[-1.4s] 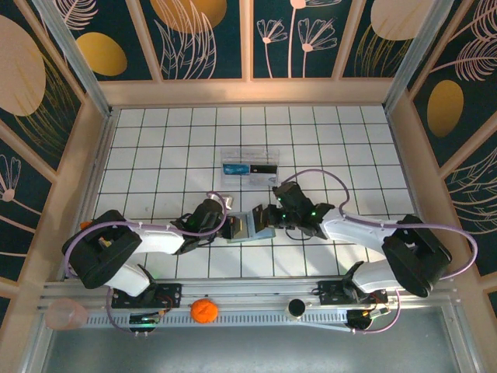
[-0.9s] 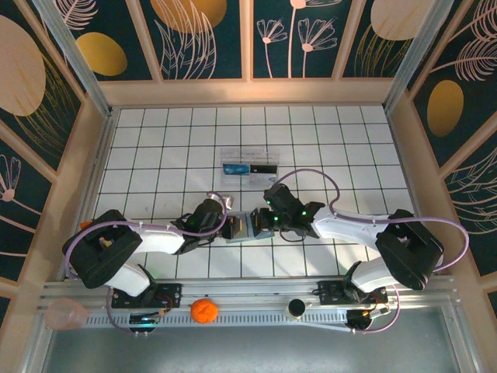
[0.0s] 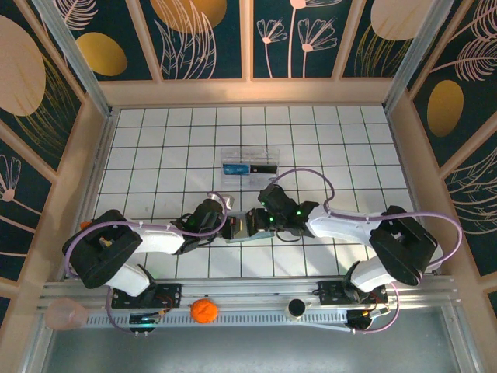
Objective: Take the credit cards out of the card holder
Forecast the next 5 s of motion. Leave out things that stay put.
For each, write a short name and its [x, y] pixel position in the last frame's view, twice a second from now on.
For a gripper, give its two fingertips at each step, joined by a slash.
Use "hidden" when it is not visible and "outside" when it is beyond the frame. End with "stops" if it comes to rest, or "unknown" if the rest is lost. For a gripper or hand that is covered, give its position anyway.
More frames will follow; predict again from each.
black credit card: [252, 222] [253, 203] [253, 185] [256, 172] [261, 165] stops
robot's left gripper: [240, 223]/[240, 223] [240, 223]/[240, 223] [236, 220]/[244, 222] [224, 211]/[242, 213] [211, 207]/[232, 205] stops
robot's right gripper: [257, 221]/[257, 221] [255, 223]/[255, 223] [255, 195]/[256, 195] [262, 167]/[262, 167] [260, 163]/[260, 163] [260, 159]/[260, 159] [264, 165]/[264, 165] stops

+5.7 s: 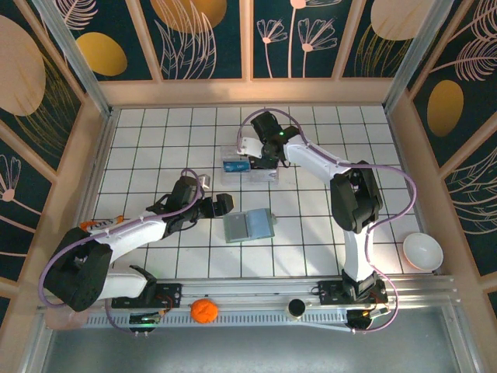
black credit card: [262, 162] [263, 162] [263, 162] [263, 162] [262, 162] [261, 163] [260, 163] [256, 164] [252, 166] stops
clear plastic tray: [249, 164] [249, 164] [249, 164] [249, 164] [248, 164] [247, 164] [246, 164] [243, 165] [239, 165] stops
blue credit card: [236, 166] [236, 166] [236, 166] [236, 166] [235, 166] [234, 166] [233, 166] [229, 165] [226, 165] stops
robot's left gripper: [210, 206]/[230, 202] [210, 206]/[230, 202] [210, 206]/[230, 202] [207, 202]/[228, 198] [203, 204]/[224, 200] [202, 204]/[223, 201] [201, 205]/[222, 201] [200, 205]/[221, 201] [193, 200]/[215, 196] [195, 204]/[215, 201] [197, 207]/[217, 204]
robot's right gripper: [264, 160]/[265, 155] [264, 158]/[266, 151] [263, 158]/[265, 151] [257, 130]/[265, 122] [304, 154]/[305, 154] [289, 172]/[289, 172] [279, 177]/[279, 177] [264, 183]/[264, 183] [259, 153]/[265, 152] [245, 153]/[250, 150] [247, 162]/[253, 158]

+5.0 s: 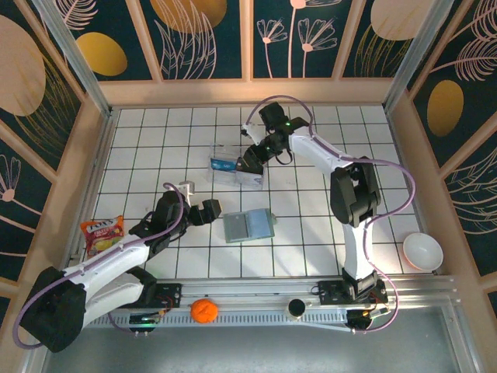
robot's right gripper: [247, 162]/[253, 158] [246, 161]/[251, 158] [245, 165]/[249, 162] [246, 163]/[247, 162] [244, 161]/[244, 161] [241, 162]/[241, 162] [244, 161]/[244, 161] [248, 158]/[248, 158] [248, 162]/[248, 162] [248, 165]/[248, 165] [245, 162]/[248, 156]

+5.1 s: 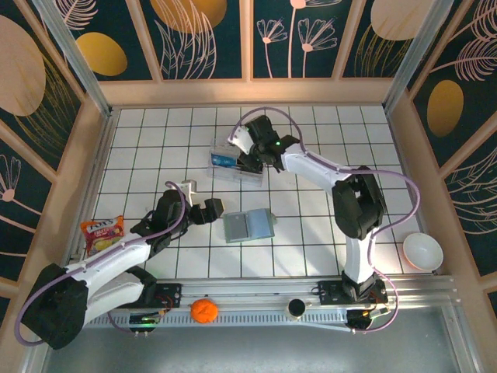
robot's left gripper: [200, 205]/[220, 203] [195, 203]/[217, 199] [194, 204]/[216, 200] [193, 203]/[215, 199] [193, 204]/[214, 200] [189, 219]/[210, 212] [191, 217]/[209, 212] [211, 222]/[220, 220] [231, 221]/[231, 221] stops
robot's right gripper: [244, 157]/[248, 151] [242, 166]/[242, 166] [245, 169]/[245, 169] [249, 165]/[249, 165] [249, 172]/[256, 169] [234, 232]/[241, 226] [234, 229]/[234, 229] [239, 224]/[239, 224] [240, 226]/[240, 226] [254, 220]/[258, 219] [255, 213]/[261, 212]

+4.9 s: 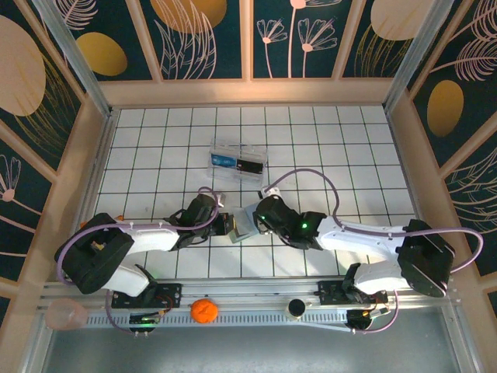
robot's left gripper: [233, 223]/[233, 223] [258, 226]/[258, 226] [255, 226]/[259, 227] [230, 231]/[235, 231] [220, 224]/[225, 224] [225, 219]/[233, 219] [226, 218]/[234, 218] [227, 218]/[233, 218] [232, 220]/[235, 220] stops
robot's right gripper: [258, 214]/[264, 213] [270, 211]/[274, 211] [271, 214]/[274, 214] [257, 216]/[258, 216] [261, 226]/[263, 226] [244, 217]/[248, 217] [246, 221]/[250, 221] [245, 223]/[250, 222] [245, 214]/[250, 214] [248, 219]/[253, 220] [249, 220]/[252, 221]

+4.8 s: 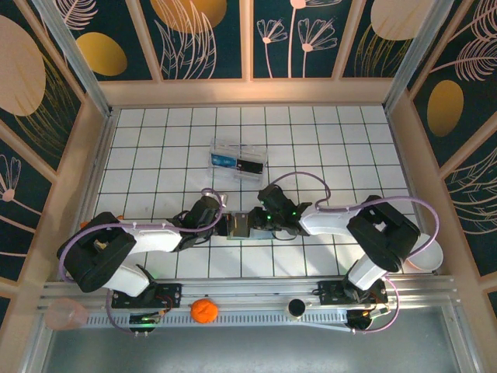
second black credit card: [241, 225] [243, 224] [251, 224] [256, 223] [255, 223] [254, 199] [255, 173] [253, 163] stops
robot's left gripper: [233, 222]/[234, 222] [234, 222]/[234, 222] [234, 222]/[234, 222] [234, 222]/[234, 222] [235, 221]/[235, 221] [235, 221]/[235, 221] [221, 207]/[239, 208] [203, 207]/[228, 205] [193, 206]/[219, 203] stops
robot's right gripper: [250, 220]/[254, 221] [251, 220]/[251, 220] [260, 220]/[260, 220] [259, 214]/[260, 214] [253, 218]/[257, 218] [254, 203]/[254, 203] [261, 169]/[261, 169] [247, 160]/[247, 160] [247, 161]/[247, 161] [247, 161]/[247, 161] [246, 167]/[247, 162]

